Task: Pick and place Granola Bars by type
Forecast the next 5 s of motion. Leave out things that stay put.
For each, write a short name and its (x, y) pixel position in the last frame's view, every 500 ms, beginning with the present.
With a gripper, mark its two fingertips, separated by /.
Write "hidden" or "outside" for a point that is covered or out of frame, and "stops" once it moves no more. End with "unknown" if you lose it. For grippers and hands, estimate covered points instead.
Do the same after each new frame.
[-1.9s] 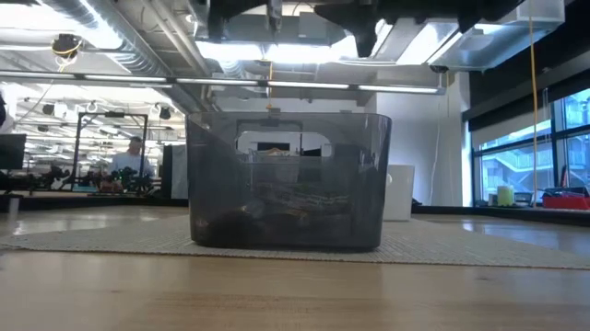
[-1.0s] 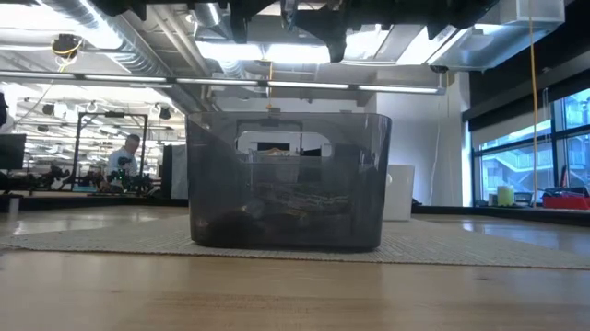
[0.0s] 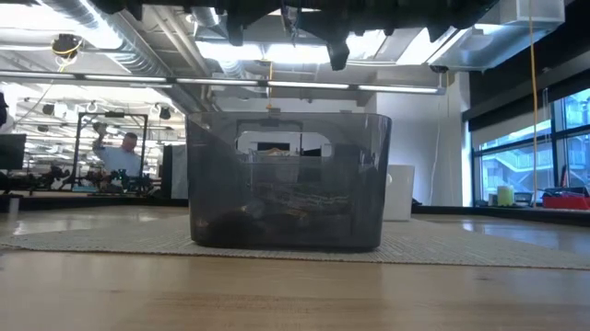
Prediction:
silver-wrapped granola bar: (291, 14) (322, 46) hidden hidden hidden hidden hidden hidden hidden hidden hidden
robot's left gripper: outside (264, 10)/outside (257, 19)/outside (228, 57)/(225, 31) (199, 99)/(197, 76) (154, 110)/(137, 88) (57, 155)/(12, 134) (2, 168)/outside (19, 167)/(2, 147) (36, 166)/(33, 142) outside
robot's right gripper: (285, 2)/(284, 18) (319, 53)/(320, 66) (355, 140)/(360, 146) (363, 180)/(369, 183) stops

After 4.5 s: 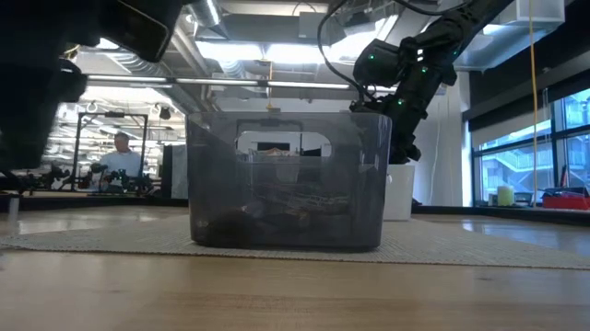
red-wrapped granola bar: hidden hidden hidden hidden (5, 244) (4, 226) (138, 126) hidden hidden hidden hidden
robot's left gripper: (36, 166)/(33, 142) outside outside outside outside outside (156, 100)/(161, 86) (243, 100)/(253, 95) (256, 143)/(267, 140) (251, 188)/(262, 188) (257, 185)/(269, 184)
robot's right gripper: (360, 180)/(370, 185) (360, 180)/(370, 185) (360, 180)/(370, 185) (360, 180)/(370, 185) (360, 180)/(370, 185) (360, 180)/(370, 185) (360, 180)/(370, 185) (358, 157)/(367, 163) (362, 153)/(371, 160) stops

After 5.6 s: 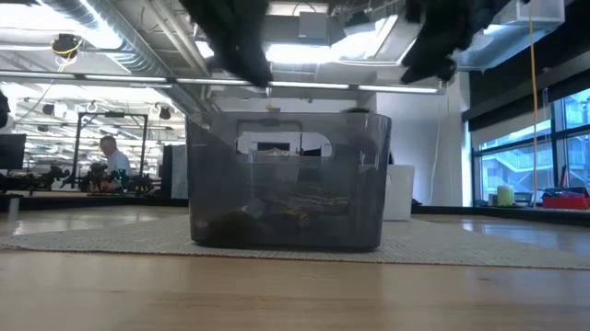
robot's left gripper: (264, 93)/(271, 88) (238, 37)/(239, 23) (187, 58)/(184, 44) (166, 67)/(161, 52) (159, 58)/(154, 43) (160, 76)/(155, 62) (162, 83)/(158, 69) stops
robot's right gripper: (400, 70)/(400, 86) (428, 18)/(416, 45) (456, 24)/(439, 52) (477, 9)/(455, 36) outside/(468, 21) (490, 3)/(466, 27) (487, 25)/(464, 48) (474, 54)/(459, 74) (473, 77)/(459, 95) stops

